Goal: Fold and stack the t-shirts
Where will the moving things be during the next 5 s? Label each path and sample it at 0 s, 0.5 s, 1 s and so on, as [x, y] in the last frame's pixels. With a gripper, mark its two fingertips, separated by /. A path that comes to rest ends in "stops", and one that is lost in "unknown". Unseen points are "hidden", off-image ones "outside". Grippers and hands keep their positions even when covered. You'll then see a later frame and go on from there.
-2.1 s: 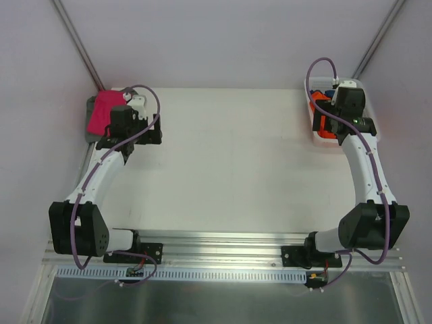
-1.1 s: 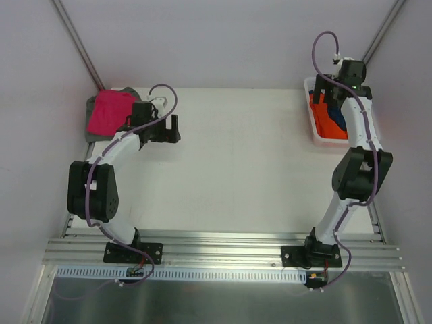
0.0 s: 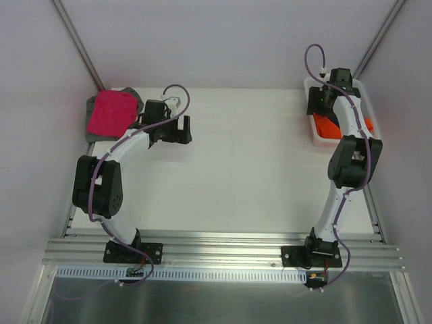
orange t-shirt: [339, 122] [315, 117] [291, 113] [267, 108] [191, 129] [193, 158] [199, 166] [199, 166] [199, 164] [196, 158] [173, 126]
robot's left gripper: [171, 136]/[191, 139] [173, 137]/[193, 140] [164, 138]/[185, 139] [128, 134]/[148, 125] [111, 144]/[131, 131] [118, 144]/[138, 133] [144, 142]/[163, 137] [162, 146]/[173, 144] [176, 150]/[181, 150] [175, 137]/[176, 137] [156, 92]/[157, 92]
robot's right gripper: [308, 114]/[321, 115] [321, 113]/[321, 113] [298, 85]/[298, 85] [229, 79]/[229, 79] [198, 76]/[198, 76] [229, 102]/[249, 88] [217, 122]/[234, 110] [216, 133]/[232, 123] stops

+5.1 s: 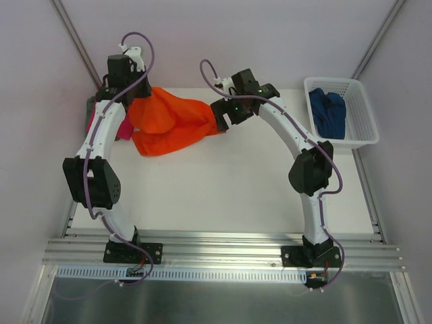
orange t-shirt: [170, 122] [155, 119] [218, 147] [227, 151] stops
robot's left gripper: [148, 88]/[149, 88] [161, 54]/[161, 54] [227, 114]/[246, 123] [196, 114]/[217, 120] [163, 117]/[184, 118] [159, 115]/[181, 116] [157, 118]/[179, 118] [156, 119]/[178, 119] [156, 119]/[178, 119] [158, 124]/[180, 123] [158, 124]/[180, 123]
robot's right gripper: [219, 130]/[236, 121] [228, 112]/[247, 103] [281, 77]/[307, 72] [255, 102]/[274, 97] [222, 137]/[236, 134] [223, 143]/[237, 142] [223, 140]/[238, 139] [223, 136]/[234, 136] [229, 142]/[229, 142] [236, 126]/[241, 126] [229, 134]/[236, 134]

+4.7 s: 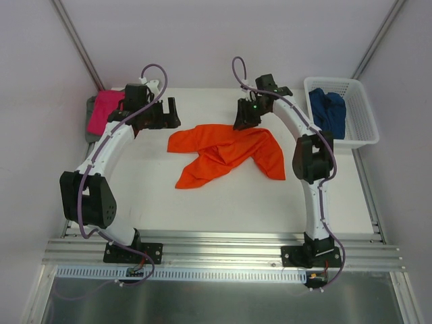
orange t-shirt: [226, 151] [226, 151] [226, 151] [226, 151] [229, 149] [240, 147] [252, 144] [253, 144] [253, 144] [255, 143] [259, 146]
robot's right gripper: [234, 129]/[239, 130] [227, 139]/[234, 139] [227, 145]/[234, 146] [229, 141]/[230, 141] [235, 134]/[235, 134] [263, 121]/[263, 121] [276, 117]/[276, 117] [255, 118]/[274, 116] [223, 137]/[239, 133] [227, 139]/[244, 135] [243, 149]/[261, 148]

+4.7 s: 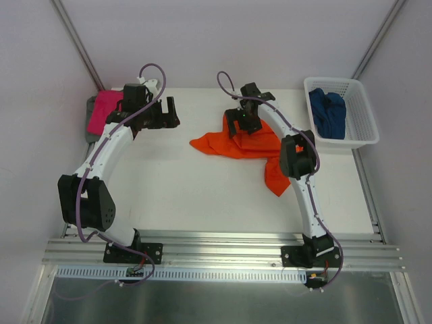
orange t-shirt: [256, 142] [261, 150] [266, 157] [266, 160] [266, 161] [266, 161] [266, 162] [266, 162] [266, 161] [267, 157] [272, 149]
robot's left gripper: [157, 123]/[179, 122] [158, 123]/[179, 122] [159, 122]/[180, 121] [159, 123]/[180, 122] [158, 124]/[180, 123] [158, 124]/[180, 123] [158, 127]/[179, 126] [158, 128]/[179, 127] [167, 138]/[187, 137] [192, 134]/[207, 137] [201, 134]/[217, 138]
robot's right gripper: [232, 138]/[249, 135] [244, 148]/[261, 146] [247, 140]/[264, 132] [237, 148]/[251, 138] [228, 149]/[241, 138] [229, 147]/[242, 135] [225, 156]/[235, 142] [232, 149]/[233, 148] [241, 126]/[242, 125] [268, 110]/[268, 110] [280, 94]/[280, 93]

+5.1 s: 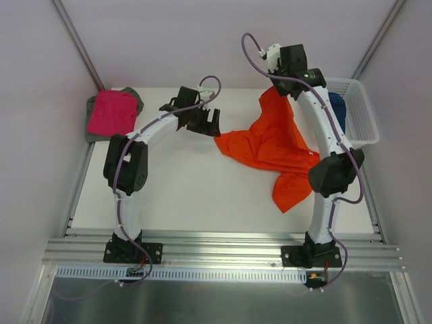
orange t-shirt: [273, 147] [274, 135] [275, 131] [275, 140] [275, 148] [275, 151] [275, 151] [275, 152] [273, 155] [271, 158] [269, 161]
robot's left gripper: [204, 131]/[220, 135] [205, 107]/[221, 111] [214, 105]/[229, 108] [235, 122]/[247, 123] [241, 135]/[252, 133] [240, 136]/[251, 134] [237, 126]/[249, 125] [241, 122]/[253, 121] [244, 142]/[256, 140] [227, 160]/[239, 154] [224, 133]/[237, 131]
robot's right gripper: [283, 88]/[283, 88] [296, 56]/[296, 55] [289, 90]/[289, 90] [301, 100]/[301, 100] [295, 103]/[295, 103] [294, 107]/[294, 107] [292, 108]/[292, 108] [290, 108]/[290, 108] [290, 109]/[290, 109] [290, 111]/[290, 111] [286, 110]/[286, 110]

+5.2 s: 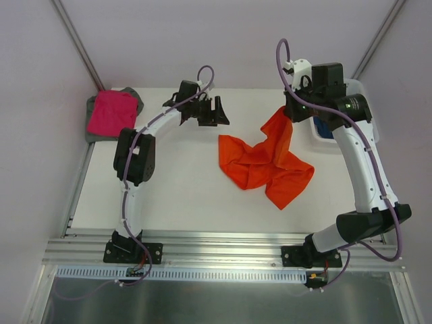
orange t-shirt: [269, 161] [269, 161] [269, 161] [269, 160] [269, 160] [254, 136] [239, 123] [232, 127] [232, 134] [229, 149] [219, 128]
robot's left gripper: [218, 125]/[229, 123] [215, 134]/[226, 132] [217, 134]/[226, 132] [221, 136]/[224, 135] [221, 135]/[222, 135] [193, 91]/[194, 91] [171, 86]/[171, 86] [133, 78]/[133, 78] [112, 80]/[112, 80] [89, 83]/[90, 83] [81, 33]/[82, 33]
robot's right gripper: [285, 112]/[285, 112] [285, 114]/[285, 114] [284, 115]/[284, 114] [283, 113]/[283, 112] [282, 112]/[282, 112] [293, 95]/[294, 95] [320, 91]/[320, 91] [333, 83]/[333, 83] [345, 110]/[346, 110] [377, 118]/[377, 118] [354, 40]/[354, 40]

